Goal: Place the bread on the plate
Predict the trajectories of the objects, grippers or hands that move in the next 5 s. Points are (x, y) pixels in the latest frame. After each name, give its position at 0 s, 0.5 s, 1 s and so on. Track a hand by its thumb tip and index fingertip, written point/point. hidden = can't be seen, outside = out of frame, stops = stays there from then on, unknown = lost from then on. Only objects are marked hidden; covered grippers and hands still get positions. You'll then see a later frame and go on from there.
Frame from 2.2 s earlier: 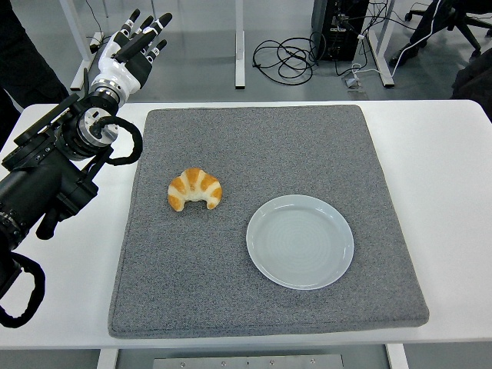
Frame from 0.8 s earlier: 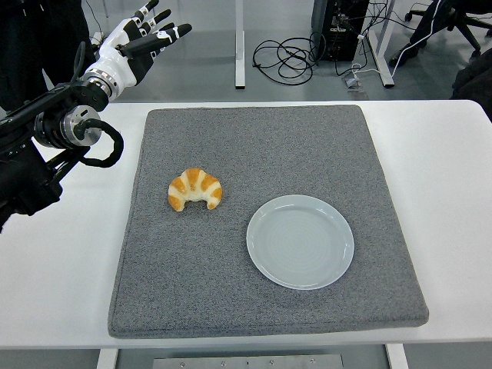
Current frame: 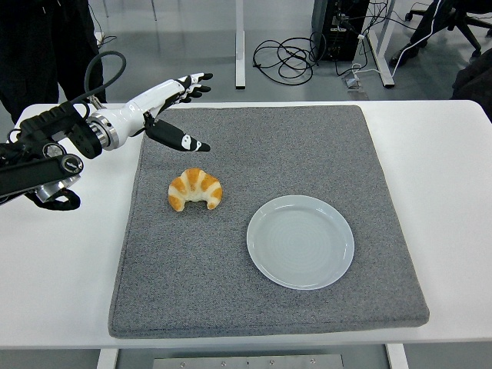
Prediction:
croissant bread: (195, 188) (195, 188) (195, 188) (196, 186) (198, 186) (196, 182) (196, 178) (188, 123) (180, 59) (182, 55) (265, 76)
white and black robot hand: (208, 148)/(211, 75) (198, 196)/(213, 129) (196, 206)/(212, 142) (199, 201)/(212, 137) (203, 203)/(215, 139) (201, 198)/(214, 145) (202, 190)/(214, 156) (196, 134)/(207, 105) (188, 73)/(200, 41) (191, 69)/(204, 36) (272, 92)/(290, 60)

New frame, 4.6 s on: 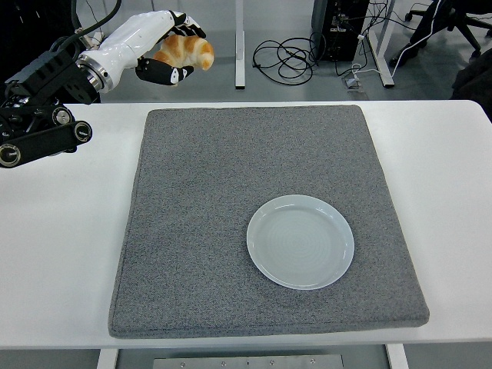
croissant bread: (183, 55) (290, 82) (347, 106) (346, 154) (325, 211) (313, 234) (308, 241) (307, 240) stops
white and black robot hand: (192, 69)/(204, 36) (295, 99)/(316, 67) (349, 123)/(376, 94) (345, 168)/(375, 147) (321, 220)/(352, 207) (309, 244)/(338, 231) (305, 251)/(333, 239) (300, 255)/(348, 228) (309, 242)/(373, 202) (355, 196)/(420, 127) (350, 105)/(387, 50)

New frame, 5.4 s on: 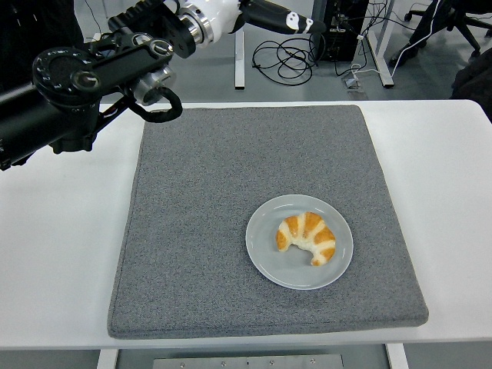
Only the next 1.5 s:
white and black robot hand: (324, 28)/(332, 0) (243, 4)/(213, 0) (201, 10)/(165, 4) (198, 25)/(164, 9)

